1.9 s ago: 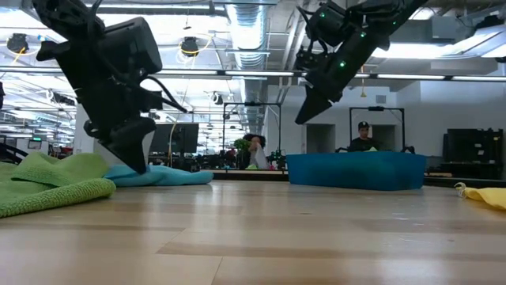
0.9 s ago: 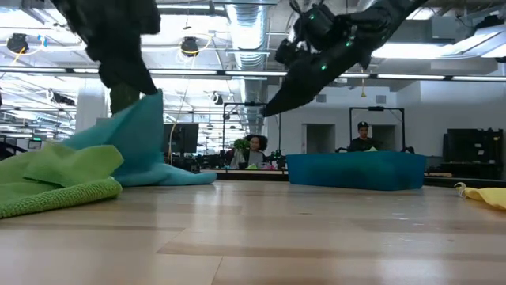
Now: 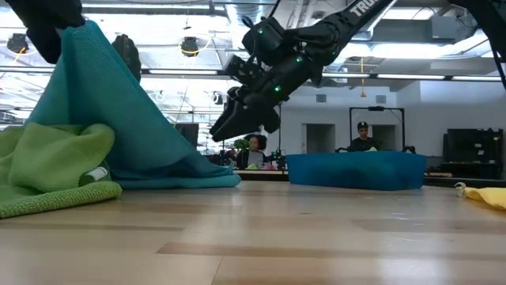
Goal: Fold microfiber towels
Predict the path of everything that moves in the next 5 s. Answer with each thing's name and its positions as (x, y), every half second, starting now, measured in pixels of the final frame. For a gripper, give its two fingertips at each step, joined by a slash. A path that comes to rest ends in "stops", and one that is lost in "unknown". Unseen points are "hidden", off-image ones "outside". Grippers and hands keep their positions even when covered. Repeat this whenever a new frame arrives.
blue microfiber towel: (107, 131) (108, 124) (109, 124) (116, 115) (134, 114) (161, 119) (222, 110) (215, 119) (265, 168) stops
green microfiber towel: (46, 170) (43, 162) (43, 162) (32, 155) (25, 156) (21, 163) stops
robot's left gripper: (82, 24)/(82, 24) outside outside outside outside outside (143, 11)/(143, 11) (90, 59)/(90, 59) (45, 73)/(45, 73) (146, 86)/(143, 81) (171, 154)/(168, 129)
robot's right gripper: (215, 139)/(211, 132) (222, 149)/(213, 140) (225, 151)/(216, 143) (225, 152)/(214, 143) (226, 157)/(219, 150) (253, 125)/(252, 125) (293, 56)/(293, 56) (317, 83)/(317, 83) (334, 101)/(334, 101) (325, 101)/(325, 101) (326, 101)/(325, 101)

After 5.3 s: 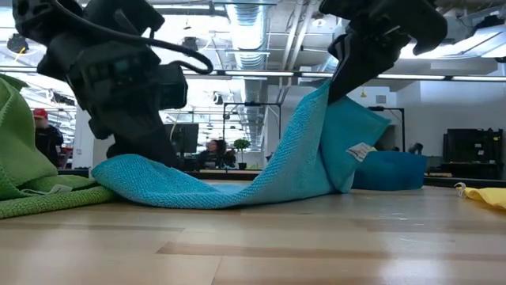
blue microfiber towel: (263, 168) (257, 166) (249, 163) (232, 145) (220, 150) (213, 160) (226, 142) (230, 116) (235, 112) (225, 135) (214, 155)
robot's left gripper: (173, 188)/(173, 165) (185, 178)/(186, 171) (167, 136)/(167, 136) (124, 59)/(124, 59) (121, 62)/(121, 62) (120, 62)/(120, 62) (126, 59)/(126, 59) (159, 14)/(159, 14) (150, 36)/(150, 36) (99, 99)/(99, 99) (98, 109)/(98, 109)
robot's right gripper: (327, 101)/(327, 101) (328, 99)/(328, 99) (334, 103)/(333, 103) (347, 116)/(346, 117) (343, 150)/(341, 150) (356, 197)/(350, 195) (361, 134)/(360, 135) (335, 54)/(335, 54) (331, 36)/(331, 36) (345, 88)/(345, 88) (313, 142)/(313, 142)

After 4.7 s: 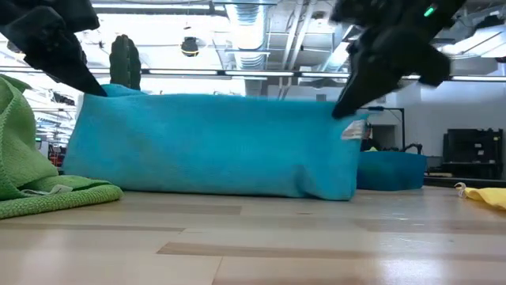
blue microfiber towel: (217, 147) (212, 161) (211, 171) (212, 178) (213, 185) (213, 186) (213, 186) (213, 186) (202, 185) (198, 185) (198, 185)
robot's left gripper: (105, 97)/(105, 97) (89, 128)/(89, 128) (90, 131)/(90, 131) (93, 130)/(93, 130) (97, 137)/(99, 138) (129, 133)/(130, 134) (143, 156)/(143, 156) (152, 174)/(152, 174) (150, 187)/(150, 187) (144, 177)/(144, 177) (168, 163)/(168, 163)
robot's right gripper: (335, 117)/(335, 116) (304, 147)/(303, 146) (299, 150)/(298, 149) (302, 162)/(302, 162) (301, 163)/(301, 161) (296, 159)/(295, 160) (306, 171)/(305, 171) (308, 172)/(306, 172) (309, 173)/(308, 173) (324, 185)/(321, 185) (294, 162)/(292, 163)

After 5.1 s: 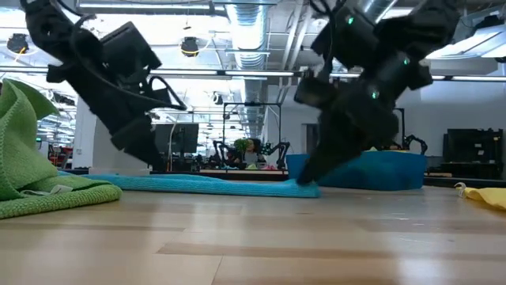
green microfiber towel: (21, 165) (21, 165) (21, 165) (21, 165) (21, 167) (21, 170) (21, 173) stops
robot's left gripper: (165, 169)/(165, 169) (159, 180)/(159, 180) (188, 144)/(188, 144) (183, 187)/(183, 187) (173, 161)/(173, 161) (108, 173)/(108, 173) (90, 184)/(90, 184) (112, 149)/(112, 149) (109, 154)/(109, 154) (101, 161)/(101, 161) (75, 155)/(75, 155)
robot's right gripper: (300, 184)/(298, 184) (315, 206)/(312, 205) (310, 169)/(308, 169) (298, 203)/(296, 201) (302, 208)/(300, 205) (302, 208)/(301, 206) (302, 208)/(301, 206) (315, 179)/(313, 178) (341, 199)/(336, 192) (345, 201)/(343, 199) (340, 196)/(340, 196)

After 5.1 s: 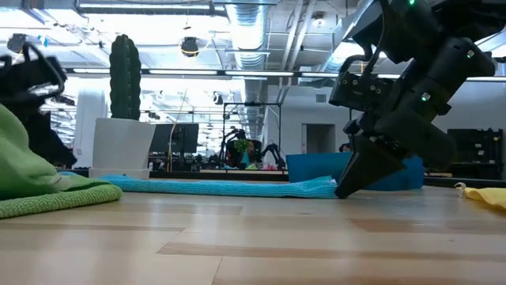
blue microfiber towel: (206, 188) (203, 185) (195, 179) (170, 170) (145, 163) (145, 168) (136, 169) (121, 163) (134, 167) (147, 171) (164, 174)
robot's left gripper: (72, 162)/(72, 162) (61, 188)/(61, 188) (64, 186)/(64, 186) (71, 181)/(71, 181) (71, 180)/(71, 180) (72, 181)/(72, 181) (73, 182)/(73, 182) (58, 168)/(58, 168) (73, 159)/(73, 159) (81, 187)/(81, 187) (87, 186)/(87, 186)
robot's right gripper: (340, 197)/(339, 196) (337, 191)/(337, 191) (272, 128)/(272, 128) (177, 114)/(177, 114) (104, 109)/(104, 109) (141, 106)/(142, 106) (115, 122)/(115, 122) (88, 122)/(89, 122) (169, 130)/(169, 130) (207, 138)/(207, 138) (218, 114)/(218, 114)

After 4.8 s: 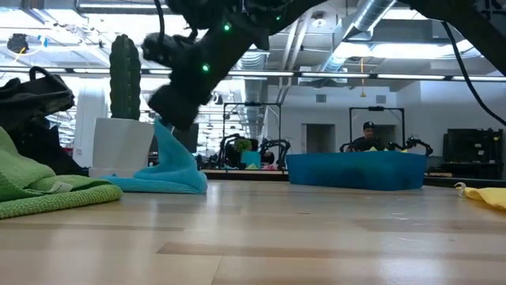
blue microfiber towel: (154, 173) (180, 176) (206, 179) (183, 171) (178, 175) (172, 174) (167, 176) (164, 178) stops
robot's left gripper: (88, 185)/(88, 185) (96, 181)/(96, 181) (108, 174)/(108, 174) (104, 177)/(104, 177) (105, 176)/(105, 176) (106, 176)/(106, 176) (106, 175)/(106, 175) (107, 174)/(107, 174) (104, 161)/(104, 161) (160, 152)/(160, 152) (123, 177)/(123, 177)
robot's right gripper: (164, 122)/(164, 122) (286, 129)/(286, 128) (305, 128)/(305, 128) (203, 113)/(203, 113) (163, 139)/(163, 139) (142, 135)/(142, 135) (133, 136)/(136, 134) (132, 125)/(143, 121) (199, 178)/(204, 173) (198, 185)/(202, 182) (199, 186)/(203, 182)

